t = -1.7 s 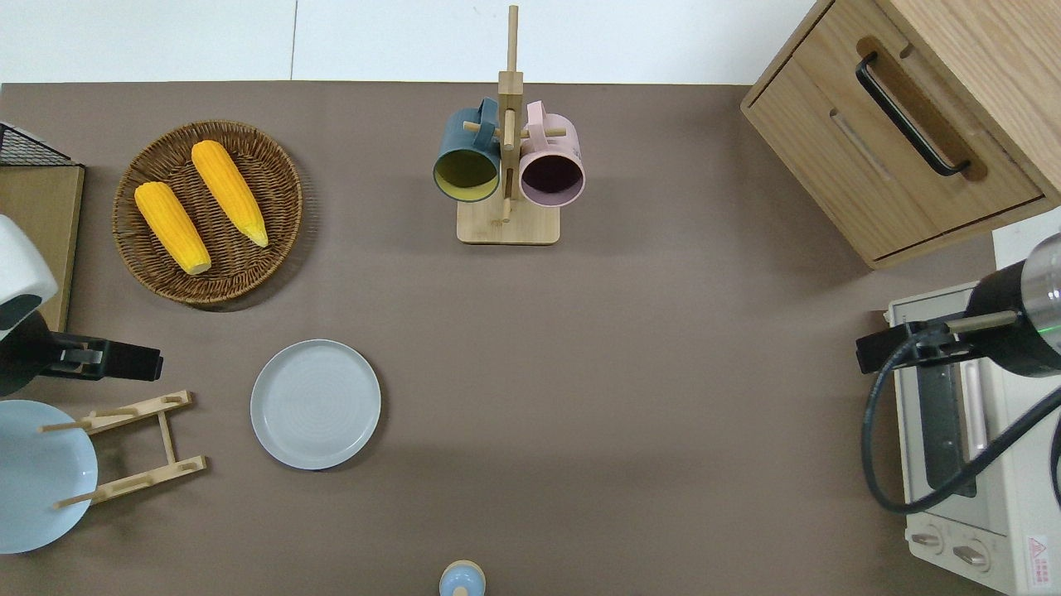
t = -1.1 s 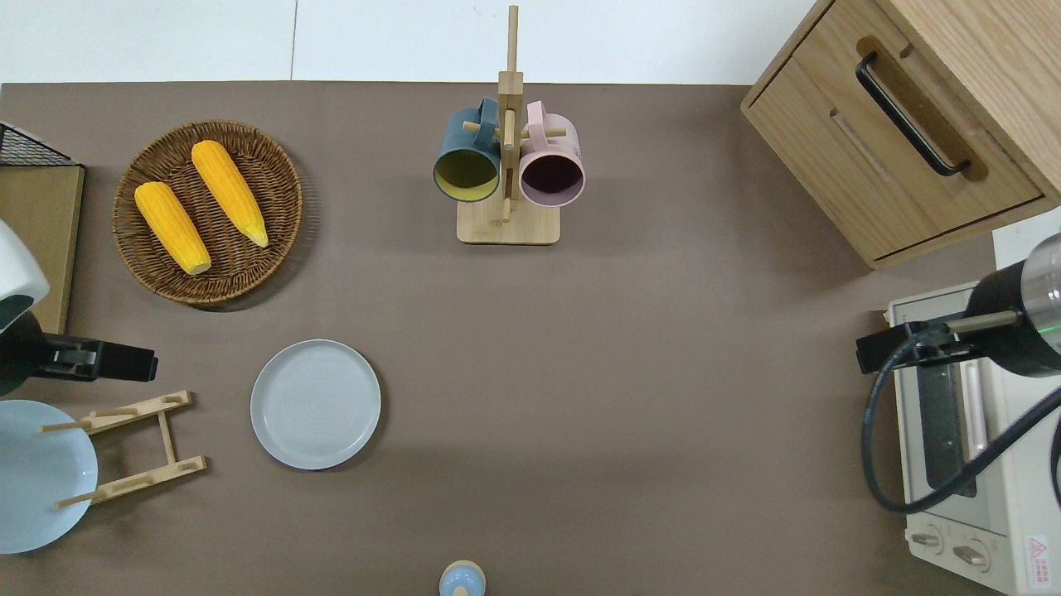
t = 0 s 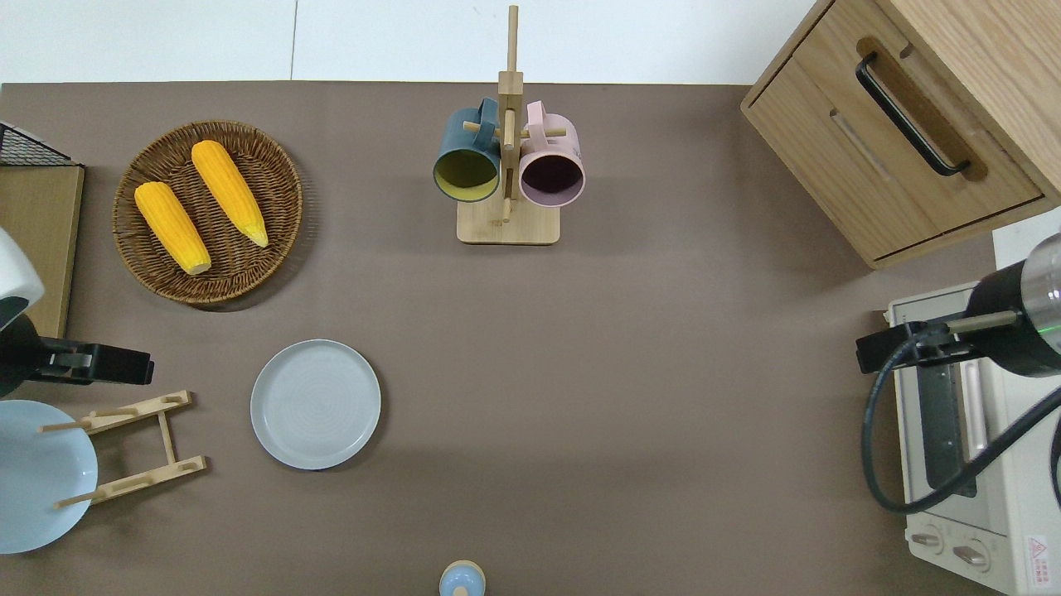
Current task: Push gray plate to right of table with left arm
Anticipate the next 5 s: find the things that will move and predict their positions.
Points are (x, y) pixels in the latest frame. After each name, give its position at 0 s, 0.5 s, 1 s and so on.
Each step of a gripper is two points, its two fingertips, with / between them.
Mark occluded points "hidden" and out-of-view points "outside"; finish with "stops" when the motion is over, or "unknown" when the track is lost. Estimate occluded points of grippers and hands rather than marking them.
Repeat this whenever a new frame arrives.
robot's left gripper: (148, 381)/(59, 377) (157, 390)/(70, 386) (166, 395)/(82, 391) (188, 396)/(109, 393) (200, 401)/(123, 398) (202, 403)/(125, 400) (205, 404)/(130, 401) (211, 402)/(137, 399) (218, 403)/(144, 401) (228, 416)/(156, 414) (239, 425)/(170, 424)

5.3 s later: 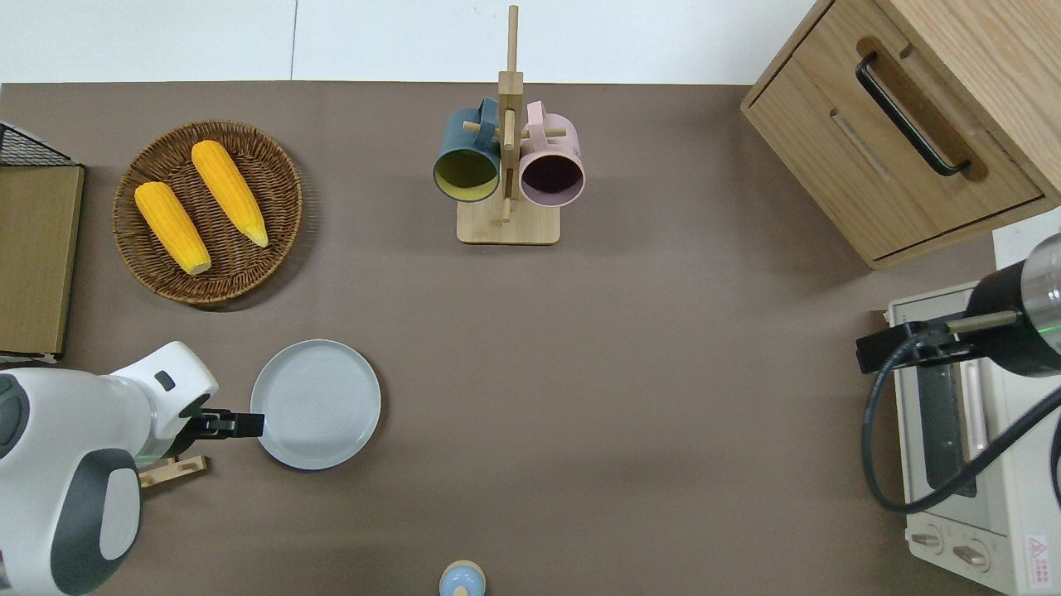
gray plate: (315, 404) (315, 404) (315, 404) (315, 404) (315, 404) (315, 404) (315, 404) (321, 404) (327, 407) (338, 412) (359, 413)
robot's left gripper: (252, 429)/(185, 429) (266, 437)/(203, 437) (281, 439)/(220, 439) (290, 434)/(231, 434) (293, 432)/(235, 432) (296, 429)/(239, 429) (293, 429)/(249, 429) (280, 425)/(263, 425) (277, 422)/(273, 422) (277, 420)/(276, 420) (292, 420)/(291, 420)

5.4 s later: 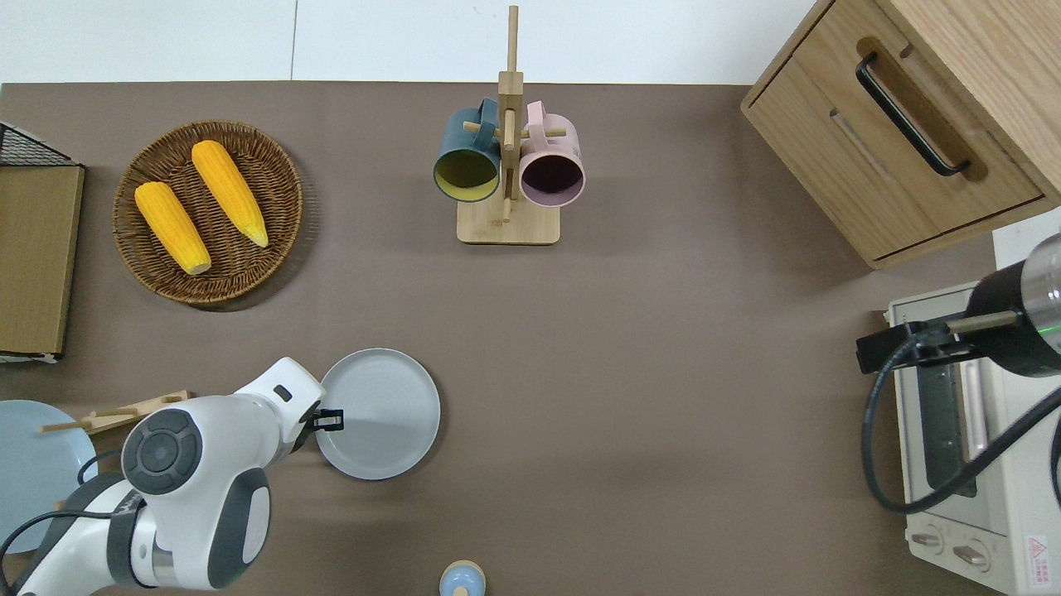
gray plate: (376, 414) (415, 416) (441, 417) (469, 415) (516, 409) (542, 406) (569, 402) (594, 399) (602, 397) stops
robot's left gripper: (320, 422)/(320, 422) (363, 428)/(362, 428) (395, 431)/(394, 431) (428, 429)/(427, 429) (467, 424)/(467, 424) (490, 421)/(490, 422) (517, 422)/(516, 422) (537, 421)/(537, 421) (547, 419)/(547, 419) (572, 406)/(530, 420) (575, 403)/(521, 420)

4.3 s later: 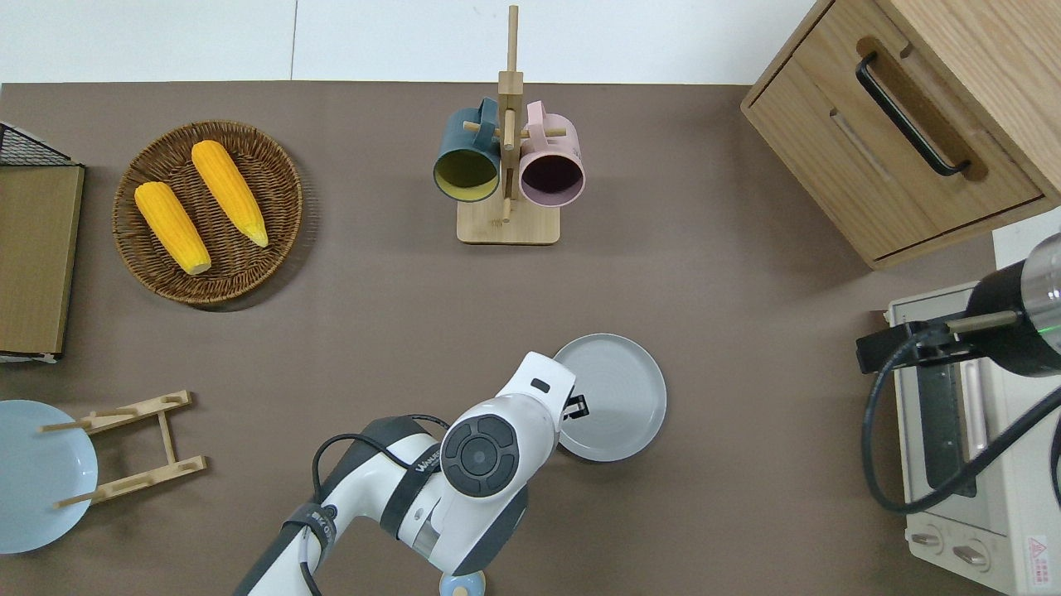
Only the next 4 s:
robot's left gripper: (555, 415)/(541, 420) (577, 404)/(523, 422) (573, 401)/(518, 418) (565, 398)/(510, 415) (544, 392)/(488, 407) (522, 391)/(464, 404) (464, 385)/(400, 394) (401, 387)/(334, 393) (309, 399)/(237, 398)

